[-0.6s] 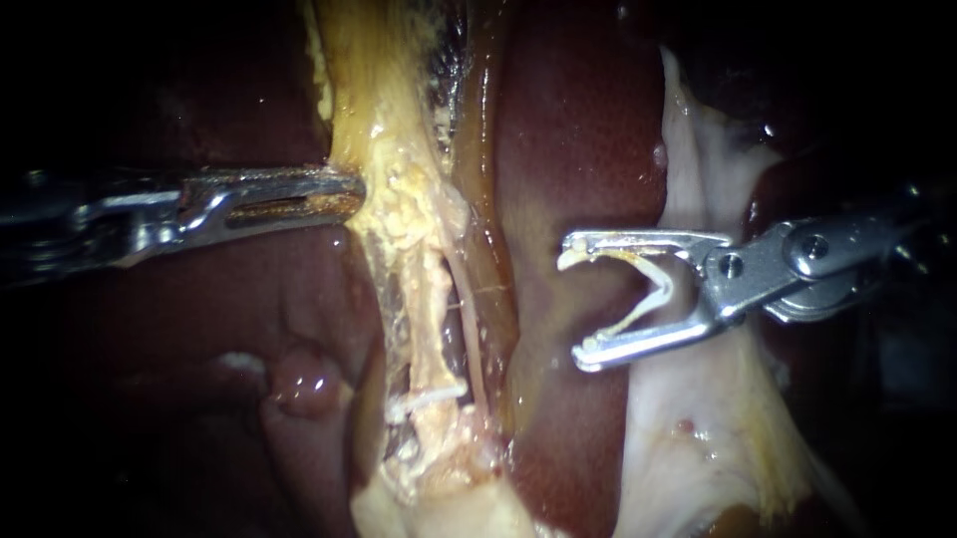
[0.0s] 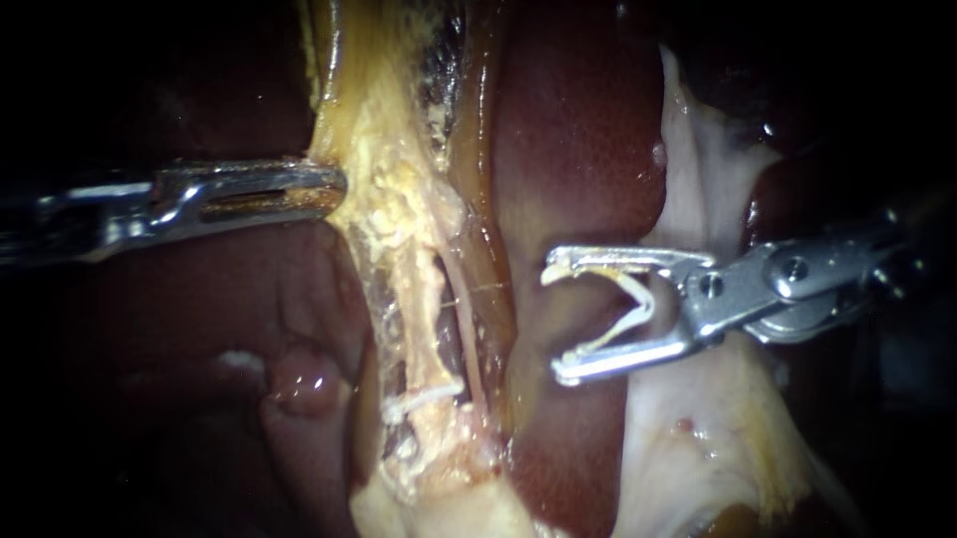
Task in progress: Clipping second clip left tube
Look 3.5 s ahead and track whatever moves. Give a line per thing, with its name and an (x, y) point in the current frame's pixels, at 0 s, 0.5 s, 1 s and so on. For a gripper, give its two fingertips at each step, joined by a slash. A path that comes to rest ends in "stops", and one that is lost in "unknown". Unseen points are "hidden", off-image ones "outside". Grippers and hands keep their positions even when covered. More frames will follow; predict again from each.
white surgical clip: (604, 312) (545, 339) (492, 360) (462, 360) (440, 378) (444, 366) (447, 365) (426, 392)
yellow gallbladder with ducts: (399, 194) (392, 194) (386, 194) (386, 194) (382, 197) stops
left gripper: (344, 179)/(342, 199) (331, 180)/(329, 200) (321, 181)/(318, 202) (321, 184)/(318, 205) (320, 184)/(317, 205) (313, 184)/(310, 204) stops
right gripper: (547, 256)/(555, 372) (492, 290)/(499, 392) (443, 318)/(449, 408) (417, 317)/(420, 407) (397, 342)/(394, 434) (401, 328)/(403, 414) (407, 326)/(404, 411) (395, 353)/(383, 442)

